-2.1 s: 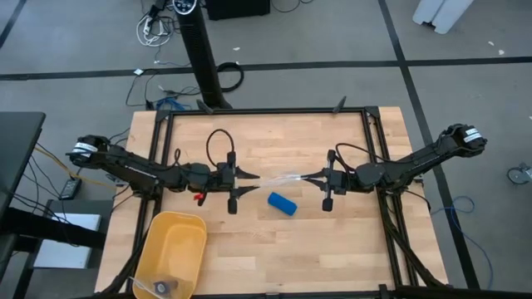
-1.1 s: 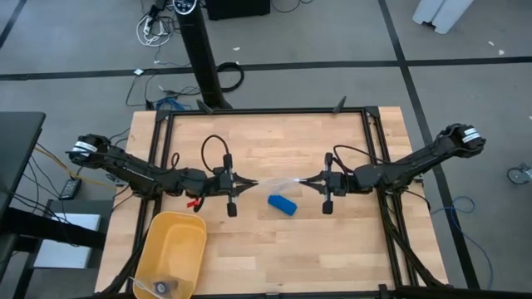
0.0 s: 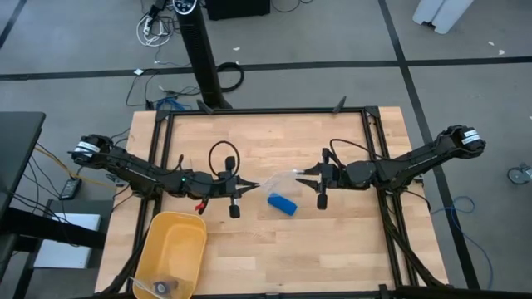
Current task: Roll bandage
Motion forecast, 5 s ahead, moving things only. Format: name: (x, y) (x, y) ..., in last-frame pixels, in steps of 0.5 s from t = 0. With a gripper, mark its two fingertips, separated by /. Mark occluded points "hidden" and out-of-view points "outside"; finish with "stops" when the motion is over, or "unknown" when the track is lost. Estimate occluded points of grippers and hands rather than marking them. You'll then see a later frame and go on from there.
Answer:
clear zip bag: (279, 184) (280, 189) (279, 188) (281, 190) (282, 185) (279, 179) (278, 176) (278, 175) (275, 169) (271, 160) (267, 151)
robot's left gripper: (260, 184)/(260, 185) (260, 186)/(260, 186) (260, 187)/(260, 187) (266, 183)/(266, 183) (277, 179)/(277, 179) (279, 179)/(279, 180) (280, 180)/(280, 181) (282, 180)/(282, 180) (274, 169)/(274, 170) (261, 155)/(261, 155) (255, 149)/(255, 149)
robot's right gripper: (296, 179)/(297, 173) (297, 178)/(297, 177) (298, 188)/(298, 188) (295, 182)/(295, 182) (287, 181)/(287, 181) (280, 181)/(280, 181) (280, 181)/(280, 181) (281, 181)/(281, 181) (286, 176)/(286, 173) (290, 169)/(291, 161) (294, 194)/(295, 185)

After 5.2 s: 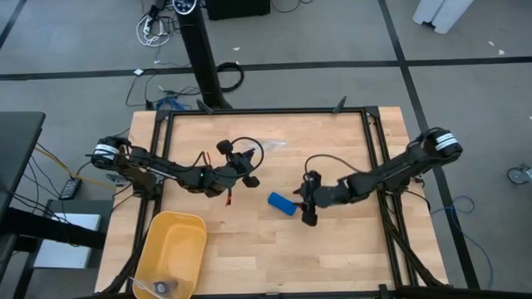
blue bandage roll: (282, 203) (281, 204) (279, 202) (283, 173) (289, 152) (291, 155) (293, 155) (294, 153) (292, 151) (288, 153) (286, 153)
robot's left gripper: (254, 149)/(255, 149) (254, 150)/(254, 150) (255, 151)/(255, 151) (255, 153)/(255, 154) (262, 155)/(262, 155) (265, 154)/(265, 154) (267, 154)/(267, 154) (264, 153)/(264, 153) (268, 149)/(268, 149) (272, 149)/(272, 149) (272, 153)/(272, 153)
robot's right gripper: (292, 204)/(294, 194) (287, 212)/(291, 199) (288, 209)/(289, 203) (292, 177)/(293, 174) (299, 155)/(300, 153) (302, 157)/(302, 155) (303, 160)/(303, 157) (305, 157)/(306, 154) (302, 154)/(303, 151) (298, 157)/(299, 154) (296, 158)/(296, 155)

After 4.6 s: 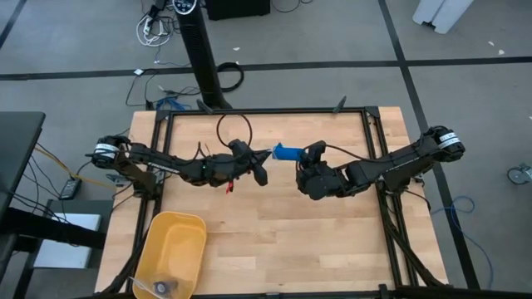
blue bandage roll: (288, 154) (285, 153) (279, 159) (272, 161) (266, 162) (275, 157) (277, 173) (276, 171) (275, 169) (287, 170) (292, 173)
clear zip bag: (269, 154) (269, 155) (269, 159) (267, 161) (266, 162) (278, 157) (278, 172) (278, 171) (277, 169) (283, 170) (285, 172)
robot's left gripper: (271, 150)/(271, 151) (273, 154)/(273, 154) (274, 157)/(274, 157) (278, 162)/(278, 162) (278, 166)/(278, 166) (266, 164)/(266, 164) (261, 165)/(261, 165) (259, 164)/(259, 164) (259, 163)/(259, 163) (266, 172)/(266, 172) (265, 169)/(265, 170)
robot's right gripper: (298, 156)/(298, 154) (296, 155)/(297, 152) (290, 160)/(290, 157) (282, 160)/(281, 157) (277, 164)/(277, 161) (286, 162)/(288, 150) (301, 177)/(301, 165) (303, 182)/(303, 169) (294, 176)/(295, 169) (302, 165)/(302, 164) (304, 167)/(304, 167)

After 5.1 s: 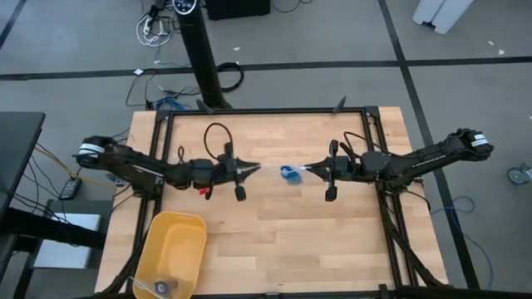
blue bandage roll: (291, 174) (287, 178) (278, 174) (278, 176) (279, 176) (283, 177) (284, 177) (288, 176) (289, 176) (287, 177) (274, 183)
clear zip bag: (284, 173) (287, 175) (278, 174) (278, 175) (279, 175) (281, 175) (282, 175) (283, 174) (284, 174) (282, 176) (273, 183)
robot's left gripper: (262, 165)/(262, 168) (260, 158)/(262, 168) (281, 164)/(283, 174) (280, 166)/(281, 170) (279, 167)/(280, 169) (275, 165)/(276, 166) (272, 165)/(272, 167) (268, 167)/(269, 168) (263, 168)/(263, 170) (259, 171)/(259, 173) (255, 175)/(256, 176)
robot's right gripper: (304, 167)/(304, 167) (297, 167)/(297, 167) (282, 166)/(282, 166) (283, 167)/(283, 167) (283, 167)/(283, 167) (283, 168)/(283, 168) (284, 168)/(284, 168) (289, 166)/(289, 166) stops

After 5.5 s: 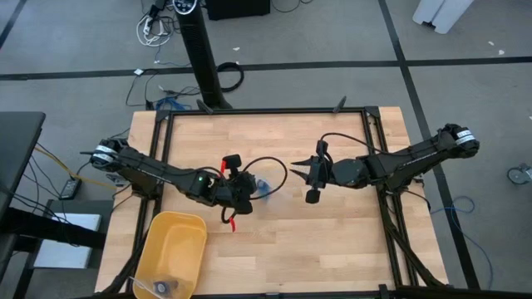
blue bandage roll: (262, 189) (247, 204) (233, 219) (219, 227) (189, 260) (177, 266) hidden hidden hidden hidden hidden
clear zip bag: (264, 189) (251, 205) (238, 221) (222, 226) (194, 257) (180, 271) hidden hidden hidden hidden hidden
robot's left gripper: (254, 176)/(254, 178) (248, 182)/(248, 184) (219, 199)/(219, 201) (192, 222)/(193, 224) (166, 259)/(167, 260) (137, 273)/(137, 274) (136, 267)/(137, 268) (185, 266)/(185, 274) (186, 272)/(186, 282) (189, 277)/(188, 288) (184, 277)/(183, 285)
robot's right gripper: (291, 169)/(292, 164) (297, 170)/(299, 160) (298, 170)/(301, 160) (299, 170)/(301, 160) (298, 170)/(300, 160) (297, 170)/(300, 160) (297, 171)/(300, 161) (295, 179)/(297, 167) stops

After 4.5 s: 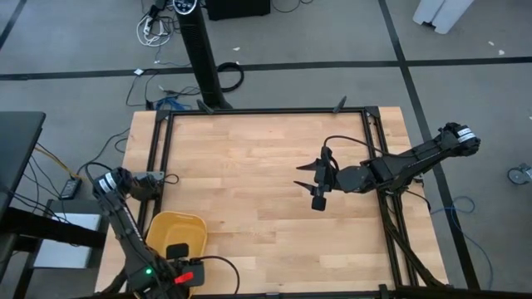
blue bandage roll: hidden hidden hidden hidden hidden hidden (173, 260) (205, 225) (227, 203) stops
clear zip bag: hidden hidden hidden hidden hidden hidden (169, 267) (201, 231) (224, 208) (228, 206) (228, 207)
yellow plastic tray: (170, 257) (170, 257) (170, 257) (170, 257) (171, 257) (172, 256) (182, 246) (212, 214) (236, 194) (240, 190) (239, 190)
bagged grey bandage roll: hidden hidden hidden hidden hidden hidden (170, 279) (201, 241) (224, 217) (228, 213) (228, 214)
robot's left gripper: (189, 277)/(188, 288) (184, 277)/(183, 285) (161, 278)/(161, 278) (161, 278)/(160, 280) (174, 270)/(174, 279) (189, 237)/(189, 239) (207, 215)/(207, 216) (241, 188)/(241, 188) (265, 160)/(265, 160) (244, 163)/(244, 163) (232, 173)/(232, 173)
robot's right gripper: (295, 181)/(297, 169) (295, 181)/(297, 169) (295, 181)/(297, 169) (295, 182)/(297, 169) (294, 186)/(296, 170) (295, 182)/(296, 174) (296, 178)/(296, 177) (296, 180)/(296, 179) (302, 182)/(302, 181) (275, 177)/(275, 177) (264, 169)/(264, 169)

